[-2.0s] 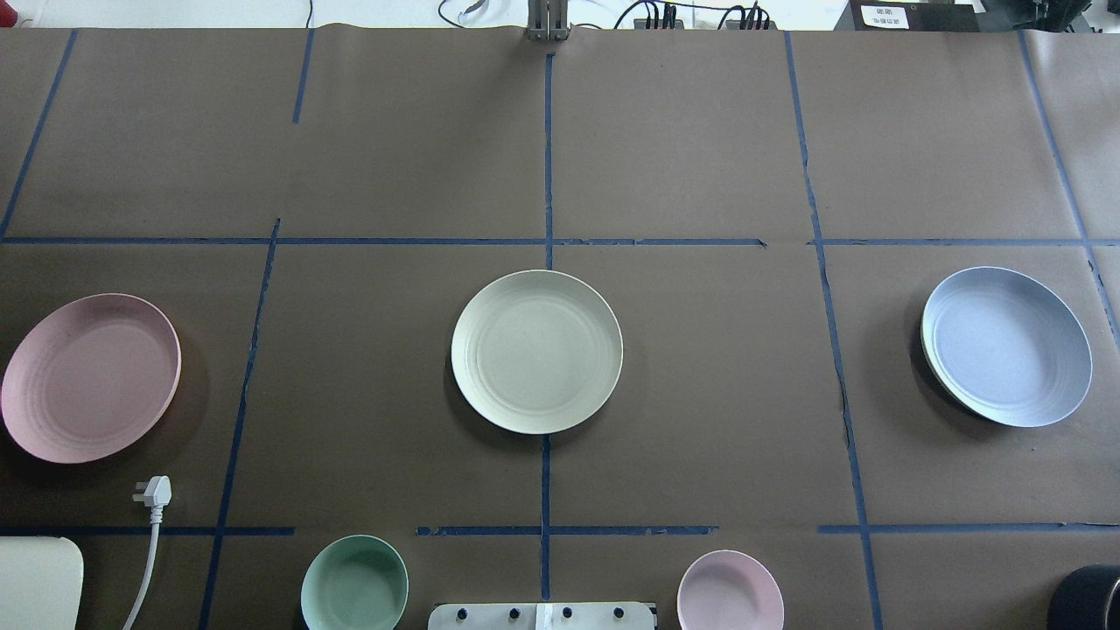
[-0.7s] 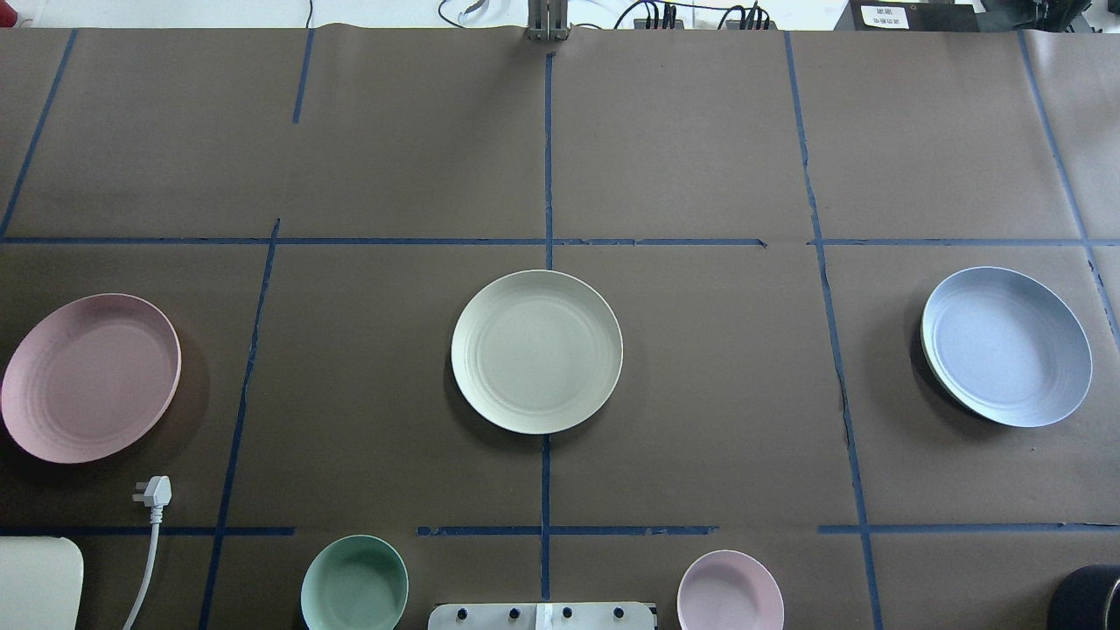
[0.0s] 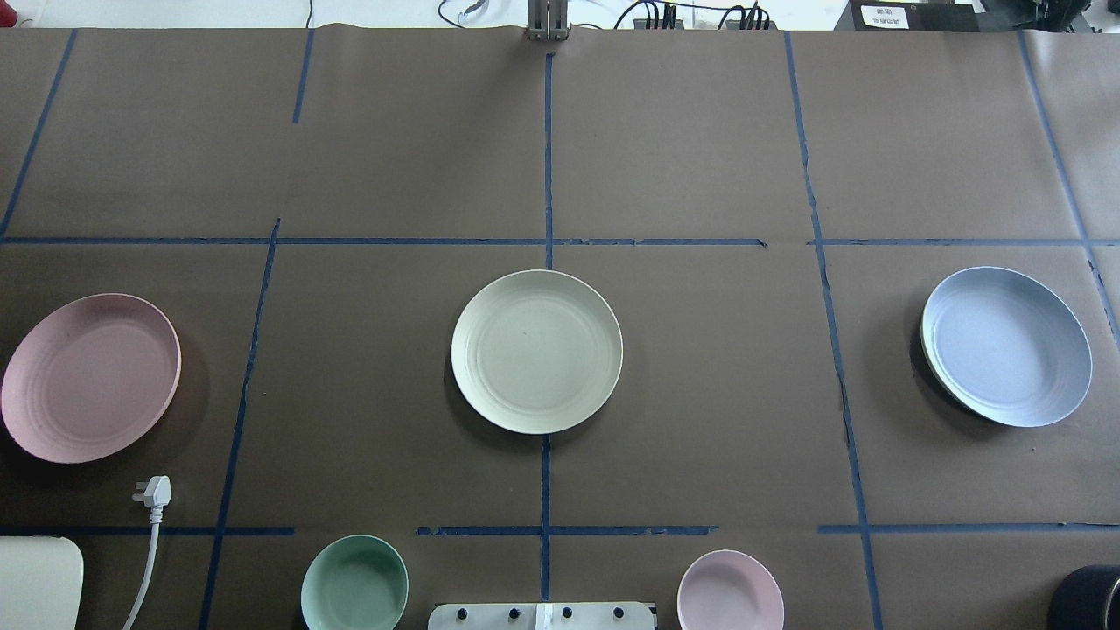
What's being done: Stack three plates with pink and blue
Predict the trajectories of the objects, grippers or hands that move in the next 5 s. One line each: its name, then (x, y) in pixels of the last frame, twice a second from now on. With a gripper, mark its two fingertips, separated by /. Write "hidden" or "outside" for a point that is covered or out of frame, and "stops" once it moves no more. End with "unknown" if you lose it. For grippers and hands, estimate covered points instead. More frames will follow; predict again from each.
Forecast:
pink plate: (91, 378) (91, 378) (91, 378) (91, 378) (91, 378) (100, 359) (108, 346) (154, 282) (260, 225) (398, 261) (499, 299)
robot's left gripper: outside outside outside outside/(25, 347) outside/(39, 359) (22, 363)/(26, 363) (27, 355)/(30, 354) (51, 298)/(54, 297) (175, 229)/(178, 228) (341, 258)/(344, 256) (426, 355)/(429, 353)

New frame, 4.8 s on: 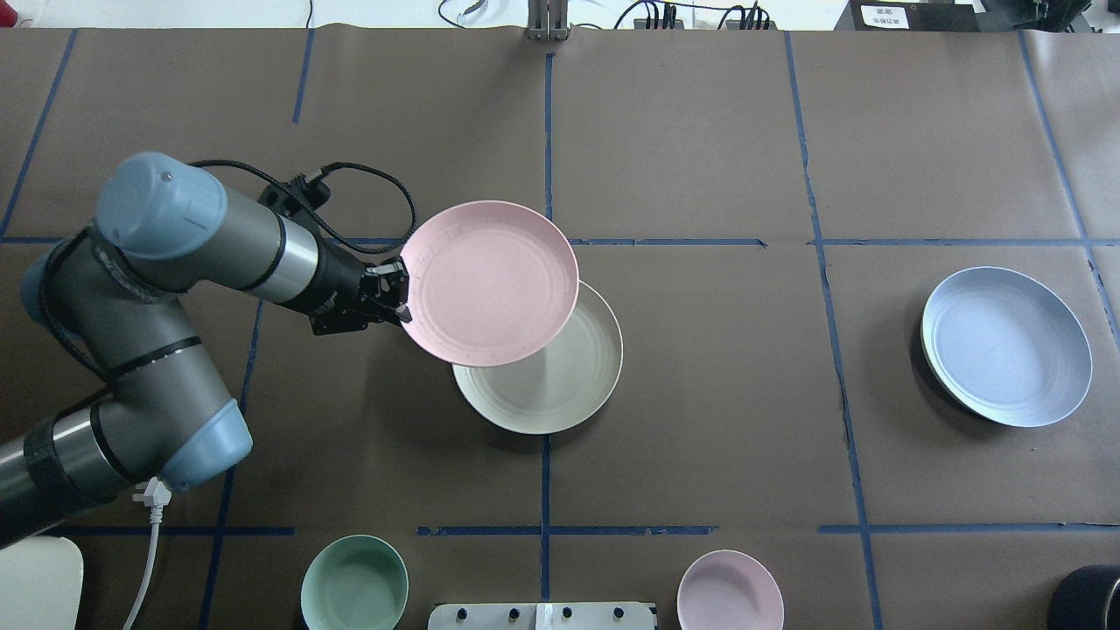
pink plate: (488, 283) (519, 327) (540, 356) stops
light blue plate: (1006, 347) (1006, 347) (1006, 347) (1006, 347) (1006, 347) (1006, 347) (1005, 347) (1001, 347) (997, 345) (986, 324) (958, 306)
robot's left gripper: (404, 321)/(407, 320) (452, 386)/(455, 384) (454, 383)/(457, 382) (441, 374)/(460, 365) (404, 360)/(465, 328) (362, 347)/(427, 310) (297, 344)/(367, 319) (237, 338)/(313, 326) (218, 329)/(295, 318) (214, 326)/(291, 315) (158, 300)/(237, 298)
robot's right gripper: outside outside outside outside outside (1091, 296)/outside (1060, 323)/(1112, 332) (1036, 327)/(1086, 336) (1041, 329)/(1060, 333) (1047, 330)/(1051, 330) (1027, 312)/(1030, 312)

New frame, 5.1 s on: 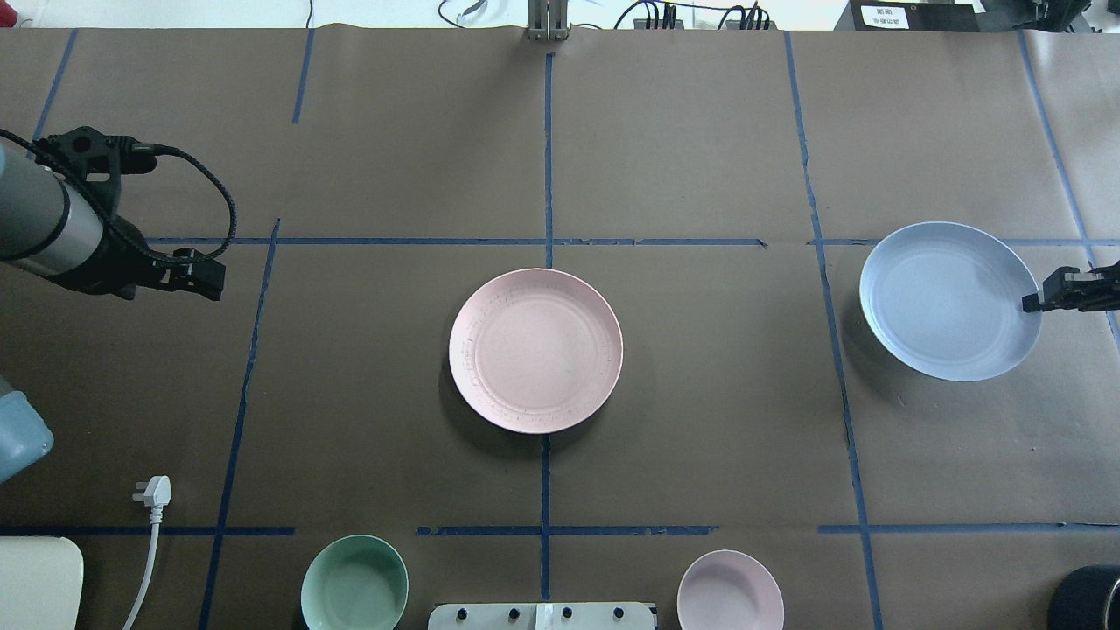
light blue plate: (950, 301) (904, 252) (811, 207) (701, 211) (598, 268) (545, 304) (536, 319) (532, 333) (529, 340) (533, 346) (535, 348)
robot's left gripper: (136, 291)/(216, 292) (40, 254)/(117, 268) outside outside stops
robot's right gripper: (1018, 303)/(1021, 303) (973, 263)/(976, 264) (897, 210)/(900, 211) (767, 231)/(770, 232) (667, 288)/(670, 289) (625, 318)/(628, 319) (617, 332)/(620, 332) (614, 344)/(618, 344) (611, 350)/(614, 351) (610, 352)/(631, 357) (606, 344)/(665, 359)

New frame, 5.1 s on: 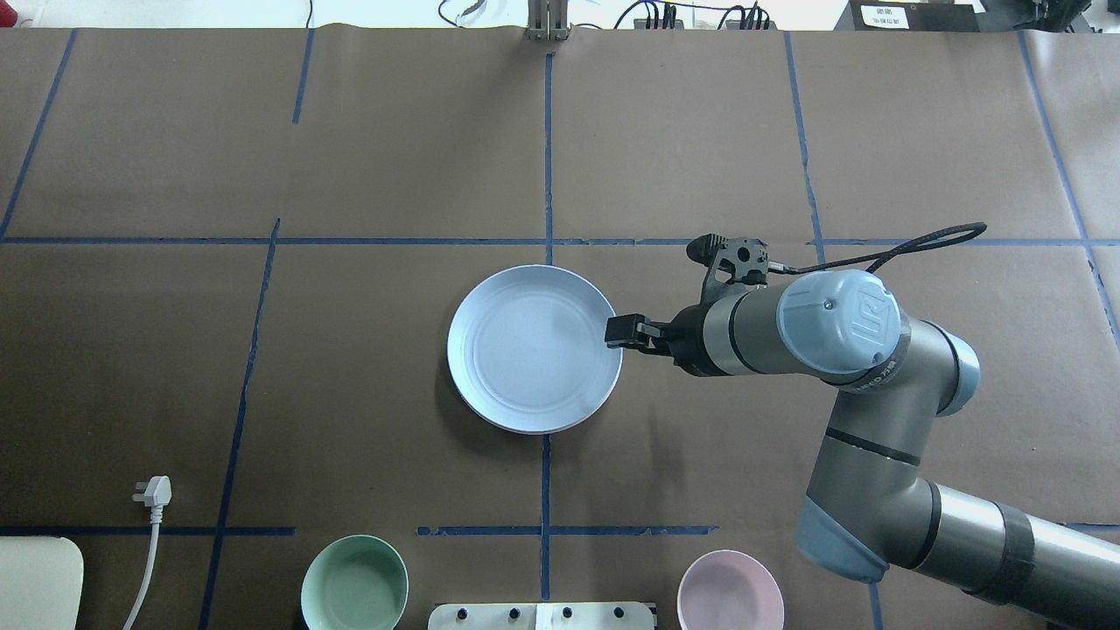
robot's right gripper: (614, 337)/(674, 353) (694, 301)/(760, 303) (873, 265)/(938, 253) (1076, 258)/outside outside outside outside outside stops

